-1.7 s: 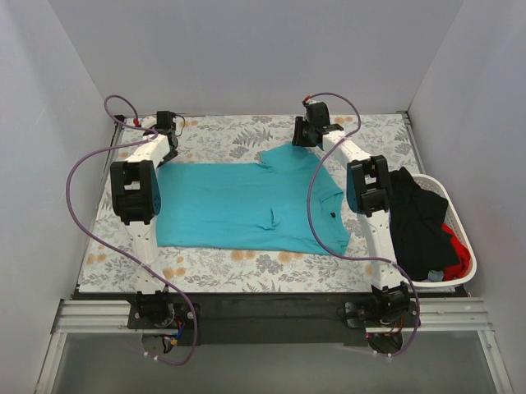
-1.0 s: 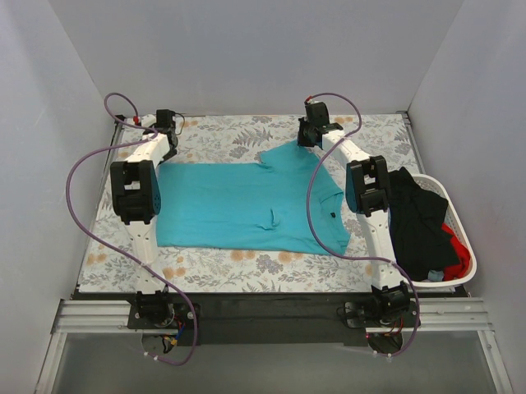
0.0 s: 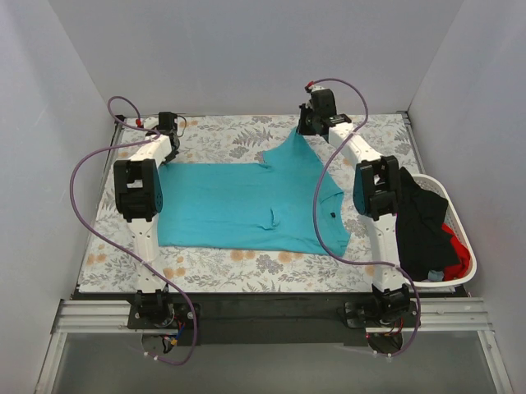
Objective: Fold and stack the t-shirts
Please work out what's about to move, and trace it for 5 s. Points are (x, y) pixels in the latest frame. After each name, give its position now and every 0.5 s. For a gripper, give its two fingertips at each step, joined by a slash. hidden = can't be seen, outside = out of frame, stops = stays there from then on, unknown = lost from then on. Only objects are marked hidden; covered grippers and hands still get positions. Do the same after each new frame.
robot's left gripper: (161, 163)/(162, 162) (161, 156)/(162, 155) (154, 171)/(155, 171) (151, 179)/(152, 178) (148, 181)/(149, 180) (151, 192)/(152, 191) (151, 194)/(152, 193) (151, 199)/(152, 198) (143, 203)/(149, 194) (167, 197)/(172, 189) (232, 189)/(238, 185)
robot's right gripper: (298, 130)/(298, 130) (305, 126)/(305, 126) (315, 148)/(315, 148) (322, 168)/(322, 168) (325, 181)/(325, 181) (325, 190)/(325, 190) (327, 194)/(327, 194) (328, 195)/(328, 195) (328, 205)/(328, 205) (322, 206)/(327, 206) (307, 189)/(317, 189)

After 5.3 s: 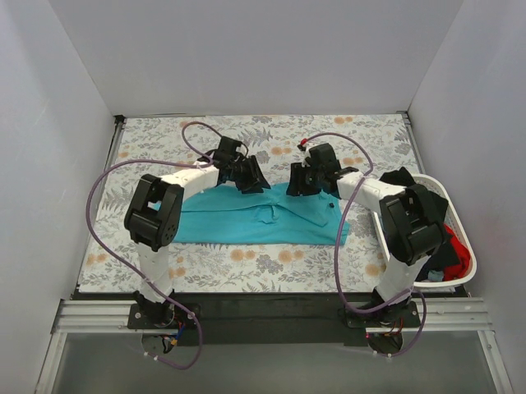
robot's left gripper: (263, 191)/(269, 187) (274, 199)/(280, 196) (272, 197)/(279, 194) (273, 197)/(280, 194) (278, 205)/(285, 203) (276, 214)/(282, 213) (274, 214)/(281, 213) (285, 206)/(292, 205) (288, 221)/(293, 221) stops
robot's right gripper: (287, 192)/(297, 191) (284, 195)/(290, 194) (284, 198)/(284, 198) (277, 209)/(279, 208) (277, 204)/(285, 202) (299, 213)/(306, 212) (306, 230)/(311, 229) (317, 196)/(324, 196) (327, 189)/(334, 190) (324, 188)/(330, 189) (325, 188)/(325, 188)

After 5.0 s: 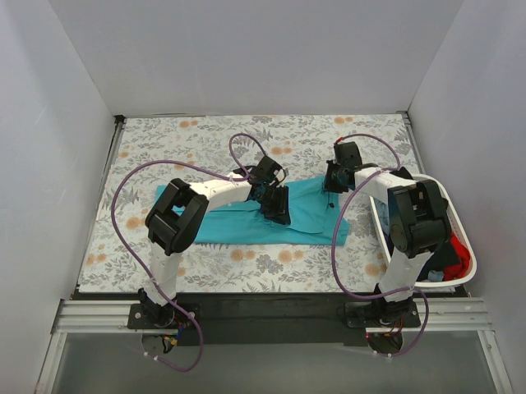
robot's left gripper: (285, 223)/(290, 223) (285, 223)/(290, 223) (285, 223)/(290, 223) (284, 223)/(289, 223) (284, 223)/(289, 223) (283, 221)/(289, 220) (269, 214)/(278, 213) (269, 222)/(278, 221) (270, 224)/(278, 223) (273, 224)/(277, 224) (276, 221)/(278, 221)
robot's right gripper: (325, 189)/(325, 189) (326, 190)/(330, 191) (319, 191)/(323, 192) (316, 194)/(316, 194) (310, 191)/(310, 191) (314, 201)/(314, 201) stops

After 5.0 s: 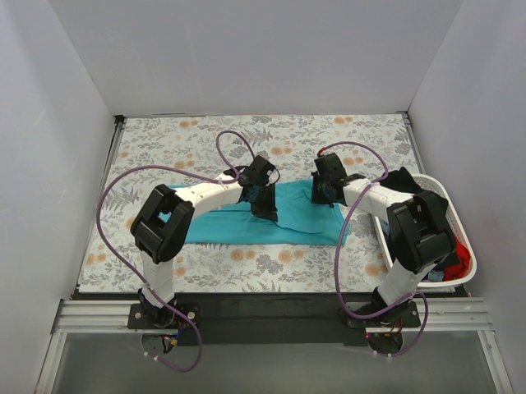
robot's left gripper: (276, 220)/(278, 220) (275, 209)/(277, 209) (265, 214)/(267, 214) (266, 217)/(267, 217) (267, 217)/(268, 216) (267, 217)/(268, 216) (267, 217)/(268, 217) (267, 215)/(268, 215) (267, 216)/(269, 215) (264, 221)/(272, 219) (260, 217)/(267, 215)
robot's right gripper: (314, 199)/(314, 199) (316, 197)/(316, 197) (317, 198)/(317, 198) (315, 199)/(322, 199) (314, 213)/(320, 214) (310, 216)/(316, 216) (312, 216)/(312, 216) (310, 212)/(310, 212) (319, 219)/(319, 219) (322, 220)/(322, 220) (326, 217)/(326, 217)

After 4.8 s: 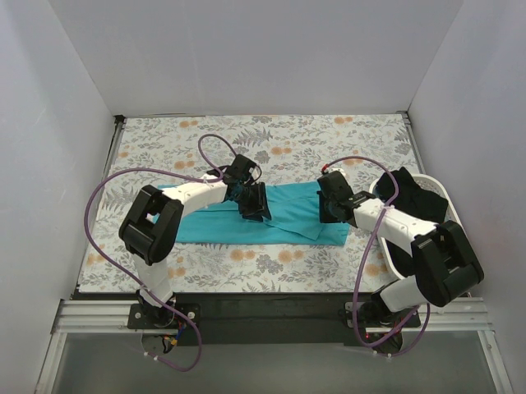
robot's left gripper: (263, 220)/(270, 218) (262, 210)/(268, 208) (268, 216)/(274, 215) (268, 217)/(273, 216) (268, 217)/(273, 216) (267, 217)/(272, 216) (268, 219)/(272, 218) (271, 222)/(277, 221) (272, 225)/(275, 224) (275, 220)/(277, 220) (272, 218)/(273, 218)
robot's right gripper: (325, 217)/(325, 217) (323, 218)/(330, 217) (309, 227)/(317, 226) (311, 237)/(320, 235) (314, 237)/(315, 237) (318, 227)/(318, 227) (321, 219)/(321, 219) (323, 221)/(323, 221) (323, 221)/(323, 221) (323, 221)/(323, 221) (321, 228)/(321, 228)

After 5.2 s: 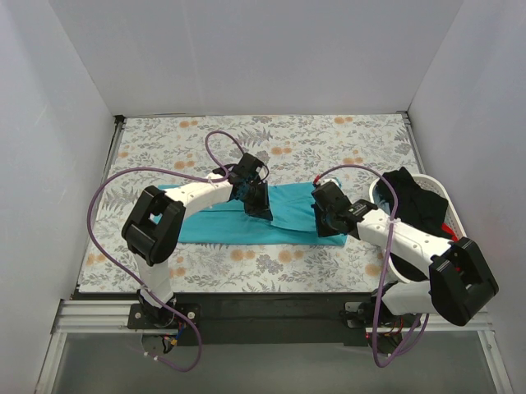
robot's left gripper: (271, 219)/(273, 219) (270, 222)/(272, 221) (270, 222)/(272, 222) (266, 220)/(270, 219) (277, 201)/(281, 200) (272, 210)/(276, 209) (224, 188)/(228, 184) (204, 202)/(208, 198) (207, 200)/(213, 195) (220, 215)/(226, 213) (228, 223)/(233, 221)
robot's right gripper: (320, 230)/(320, 230) (316, 235)/(316, 235) (313, 235)/(313, 235) (313, 230)/(322, 229) (310, 213)/(319, 212) (311, 213)/(321, 212) (311, 179)/(319, 179) (320, 183)/(327, 183) (317, 180)/(327, 181) (306, 204)/(321, 205) (301, 188)/(315, 188)

